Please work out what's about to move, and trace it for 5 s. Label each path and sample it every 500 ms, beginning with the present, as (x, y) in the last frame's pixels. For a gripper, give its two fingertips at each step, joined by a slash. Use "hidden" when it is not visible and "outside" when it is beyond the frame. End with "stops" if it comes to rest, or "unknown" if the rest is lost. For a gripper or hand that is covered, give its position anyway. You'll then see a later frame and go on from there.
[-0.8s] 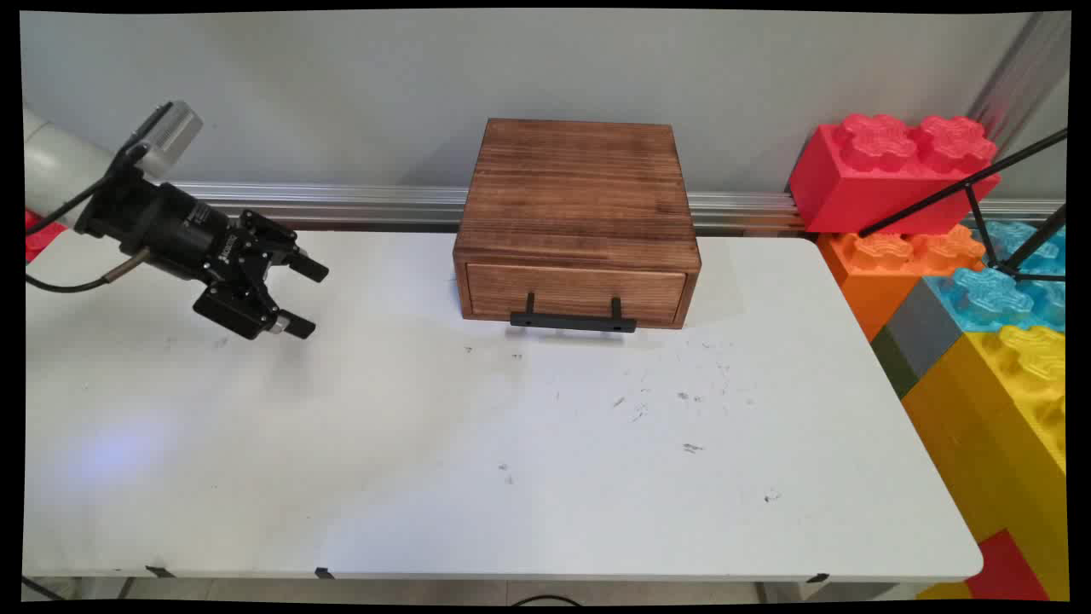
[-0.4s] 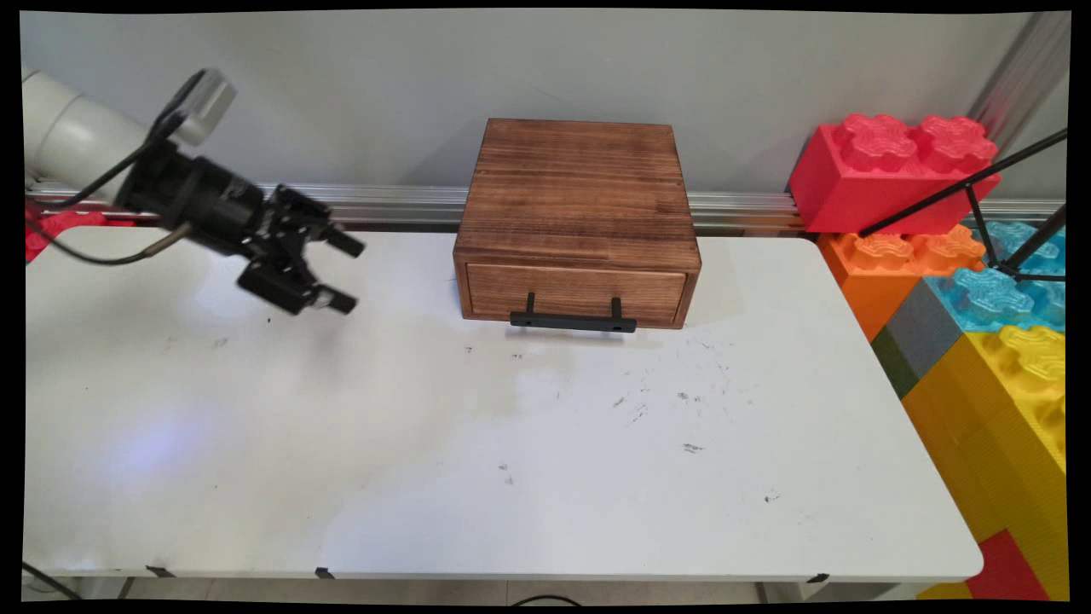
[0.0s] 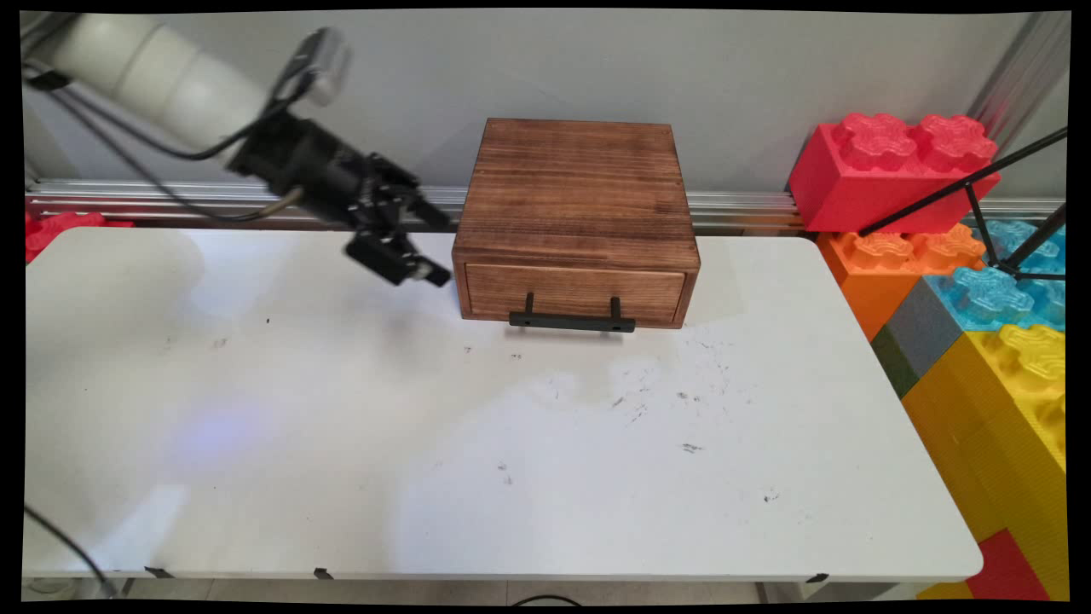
wooden drawer with black handle: (575, 295) (575, 295) (575, 295) (575, 295) (575, 295) (575, 295) (575, 295) (575, 295) (575, 298) (575, 309) (576, 322)
black robot gripper: (448, 280)/(450, 223) (533, 280)/(522, 222) (551, 308)/(544, 249) (566, 334)/(561, 275) (575, 351)/(570, 293) (575, 363)/(571, 305) (576, 370)/(572, 312) (579, 372)/(576, 314) (580, 381)/(576, 321) (578, 406)/(575, 343) (576, 439)/(574, 371)

